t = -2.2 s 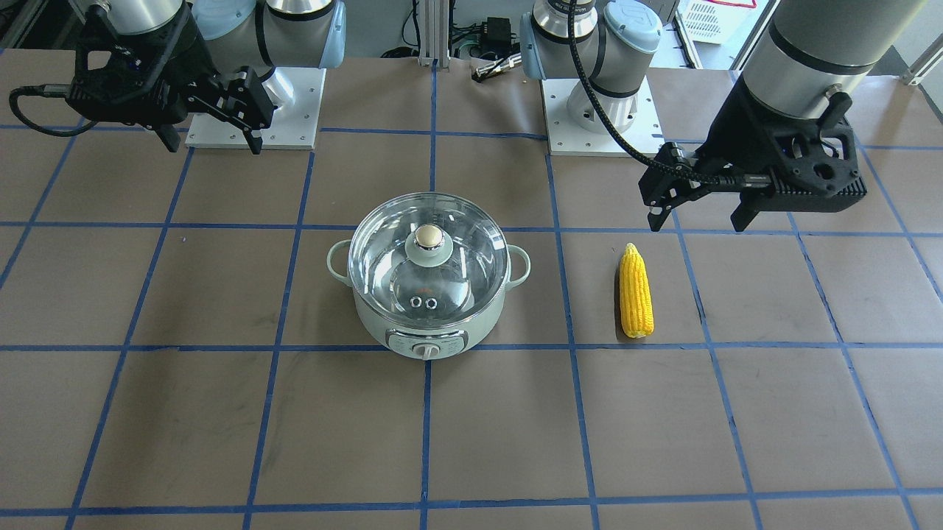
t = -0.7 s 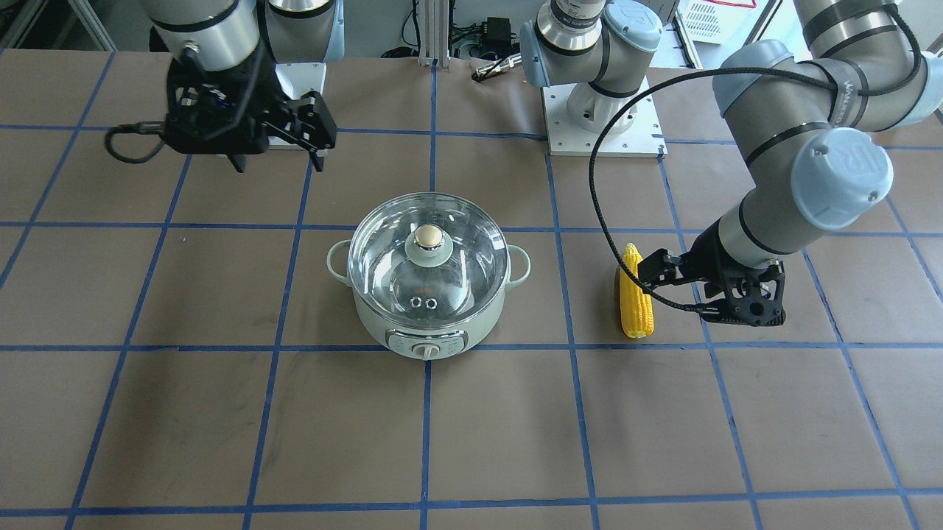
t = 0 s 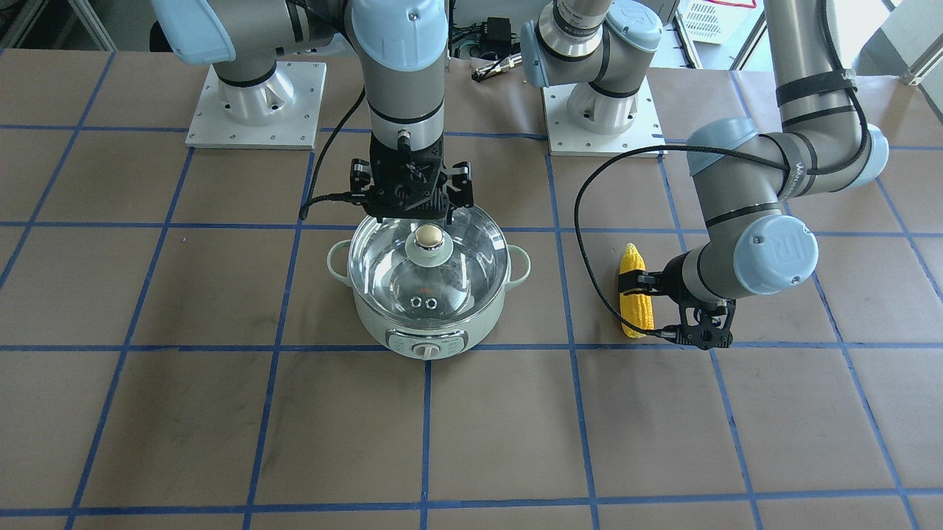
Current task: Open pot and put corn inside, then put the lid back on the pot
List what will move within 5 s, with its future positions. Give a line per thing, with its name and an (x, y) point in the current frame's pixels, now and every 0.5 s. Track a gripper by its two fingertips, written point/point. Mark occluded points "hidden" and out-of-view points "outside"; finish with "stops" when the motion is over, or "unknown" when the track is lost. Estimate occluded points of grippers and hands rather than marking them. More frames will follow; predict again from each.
glass pot lid with knob: (429, 255) (429, 255) (429, 255) (430, 255) (432, 255) (421, 245) (403, 230) (374, 216) (311, 208) (247, 200) (236, 199)
yellow corn cob: (635, 292) (635, 292) (636, 292) (647, 290) (676, 286) (673, 282) (652, 278) (618, 272) (539, 256) (461, 240) (444, 248)
robot's left gripper: (678, 293)/(627, 290) (660, 284)/(613, 281) (656, 290)/(610, 287) (647, 295)/(624, 297) (677, 285)/(652, 290) (723, 288)/(702, 293) (714, 290)/(691, 295) (611, 265)/(587, 268) (536, 240)/(512, 241) (464, 227)/(441, 226) (453, 247)/(431, 246)
robot's right gripper: (444, 229)/(380, 226) (451, 262)/(391, 256) (451, 261)/(395, 256) (450, 257)/(397, 251) (449, 255)/(413, 252) (448, 252)/(416, 249) (426, 219)/(391, 216) (390, 201)/(353, 198) (260, 183)/(219, 180) (249, 178)/(207, 176) (249, 177)/(207, 175)

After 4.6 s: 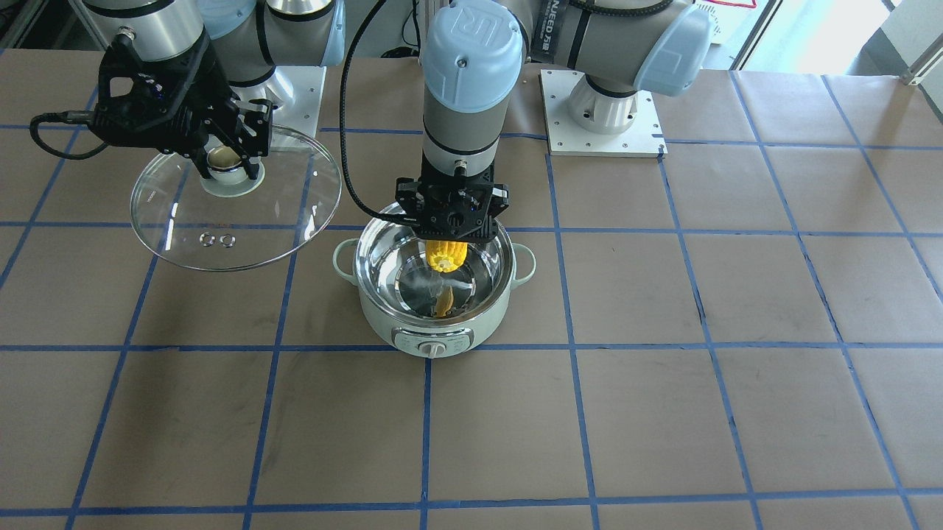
glass pot lid with knob: (236, 199) (236, 199) (236, 199) (238, 199) (245, 201) (269, 206) (372, 226) (419, 246) (423, 248) (427, 251) (430, 253)
yellow corn cob: (446, 237) (443, 250) (440, 264) (437, 273) stops
robot's left gripper: (460, 231)/(437, 230) (452, 249)/(431, 249) (451, 263)/(430, 262) (465, 264)/(418, 263) (491, 266)/(430, 258) (623, 290)/(555, 288) (720, 247)/(647, 251) (728, 236)/(653, 240) (731, 222)/(655, 226) (733, 216)/(657, 221) (733, 212)/(656, 217)
robot's right gripper: (249, 178)/(207, 175) (249, 177)/(207, 175) (249, 177)/(208, 175) (249, 177)/(208, 175) (251, 177)/(209, 175) (274, 184)/(234, 183) (393, 213)/(357, 212) (436, 234)/(402, 233) (438, 237)/(404, 236) (441, 240)/(408, 239) (444, 244)/(412, 243)

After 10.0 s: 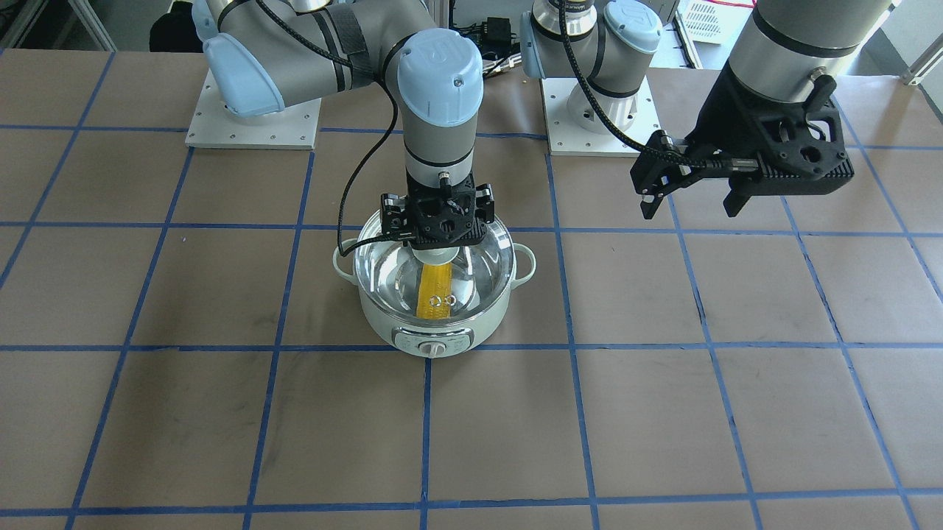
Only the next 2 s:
robot's right gripper: (463, 244)/(403, 248) (452, 207)/(386, 211) (347, 191)/(268, 187) (250, 184)/(166, 180) (250, 181)/(167, 177)

